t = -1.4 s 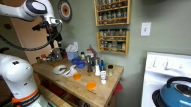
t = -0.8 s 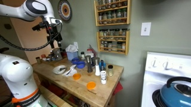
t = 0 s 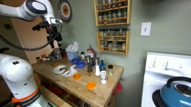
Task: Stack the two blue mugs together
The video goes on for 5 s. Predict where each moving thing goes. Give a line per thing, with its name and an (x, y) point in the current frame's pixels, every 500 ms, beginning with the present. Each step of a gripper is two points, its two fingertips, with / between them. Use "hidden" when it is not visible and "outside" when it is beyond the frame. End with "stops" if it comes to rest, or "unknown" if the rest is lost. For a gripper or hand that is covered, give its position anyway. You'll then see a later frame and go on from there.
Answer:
blue mug: (75, 61) (75, 61) (75, 61) (75, 61) (75, 61) (75, 61) (75, 61) (75, 61) (75, 61) (75, 61) (76, 57)
gripper: (61, 47)/(54, 48) (57, 47)/(51, 48) (63, 50)/(59, 51) (64, 52)/(61, 52) (71, 57)/(71, 56) (72, 58)/(71, 56) (70, 63)/(70, 60) (72, 63)/(72, 59) (73, 63)/(74, 62) (75, 62)/(75, 61) (76, 58)/(76, 58)

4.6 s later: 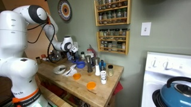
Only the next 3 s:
blue mug: (75, 61) (76, 57) (77, 59) (79, 59) (80, 61) (80, 61) (80, 62)
gripper: (75, 61)/(75, 61) (77, 57)/(77, 57) (75, 59)/(75, 59) (79, 60)/(79, 60) (78, 62)/(78, 62) (78, 63)/(78, 62) (78, 64)/(79, 62)

